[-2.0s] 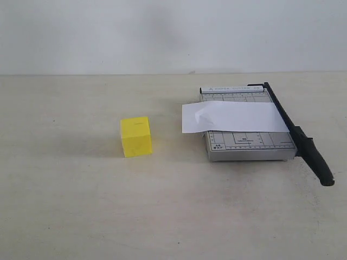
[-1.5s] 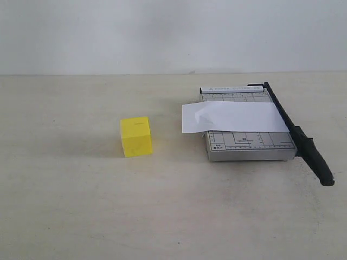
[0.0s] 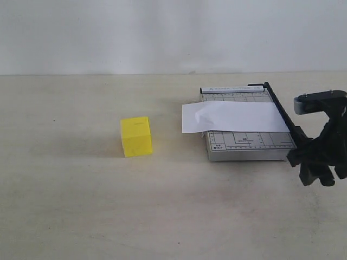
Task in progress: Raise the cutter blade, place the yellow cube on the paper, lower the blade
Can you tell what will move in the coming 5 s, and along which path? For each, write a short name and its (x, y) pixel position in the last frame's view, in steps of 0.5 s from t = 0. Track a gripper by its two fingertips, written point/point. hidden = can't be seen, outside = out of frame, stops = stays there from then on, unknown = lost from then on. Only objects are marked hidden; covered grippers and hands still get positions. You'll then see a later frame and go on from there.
black cutter blade with handle: (303, 139) (304, 135) (305, 131) (306, 124) (308, 110) (309, 101) stops
robot's right gripper: (307, 178)/(342, 172) (307, 173)/(328, 169) (311, 171)/(324, 169) (321, 123)/(335, 121) (315, 105)/(340, 101) (316, 47)/(335, 44) outside outside stops

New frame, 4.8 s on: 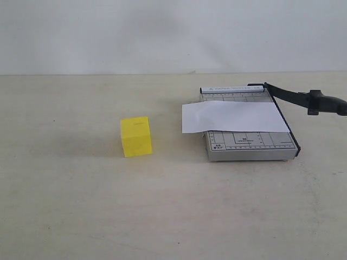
white paper sheet: (234, 116) (234, 116) (234, 116) (234, 116) (234, 116) (234, 116) (235, 117) (241, 118) (248, 117) (255, 121) (258, 123)
robot's left gripper: outside outside (102, 86)/(103, 87) (207, 115)/(209, 117) (245, 106)/(246, 108) (255, 111)/(256, 113) (253, 121)/(255, 123) (261, 125)/(262, 127) (269, 122)/(270, 124) (280, 125)/(281, 127) (279, 105)/(297, 124)

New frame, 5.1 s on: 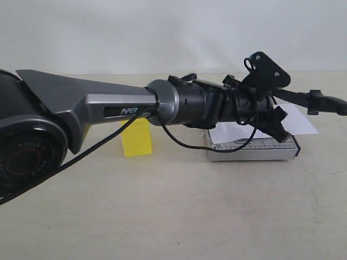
robot's left gripper: (277, 94)/(296, 112) (221, 62)/(240, 77) (137, 54)/(167, 61) (115, 89)/(160, 90) (117, 115)/(159, 113) (117, 115)/(157, 110) (139, 120)/(176, 117) (131, 108)/(170, 107) (124, 105)/(162, 105) (124, 116)/(162, 117) (125, 123)/(160, 125)

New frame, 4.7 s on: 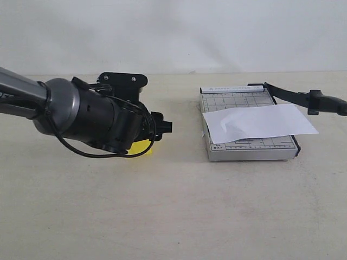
yellow cube: (136, 136) (133, 136) (210, 103) (247, 94) (246, 99) (246, 103) (245, 108) (243, 111) (241, 114) stops
robot's left gripper: (124, 120)/(161, 122) (128, 123)/(158, 125) (225, 73)/(256, 91) (247, 71)/(275, 92) (249, 76)/(275, 97) (249, 83)/(274, 104) (248, 87)/(272, 107) (245, 93)/(270, 112) (242, 93)/(267, 111) (240, 90)/(270, 113) (255, 45)/(266, 51)

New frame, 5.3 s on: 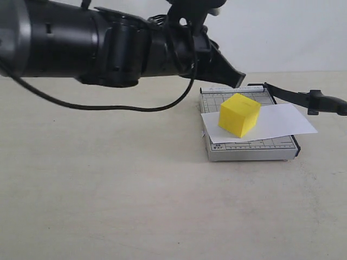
robot's left gripper: (227, 51)/(229, 52) (193, 89)/(195, 91) (128, 115)/(131, 117) (24, 162)/(25, 164) (19, 210)/(20, 213) outside outside outside outside stops

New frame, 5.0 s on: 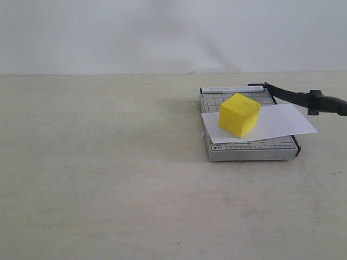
black cutter blade with handle: (309, 101) (309, 101) (309, 101) (309, 101) (309, 101) (309, 101) (309, 101) (309, 101) (309, 101) (309, 104) (308, 113)
robot's right gripper: outside outside outside outside outside outside (328, 88)/outside (335, 100)/outside (313, 108)/outside (327, 105)/(342, 101) (318, 150)/(332, 145)

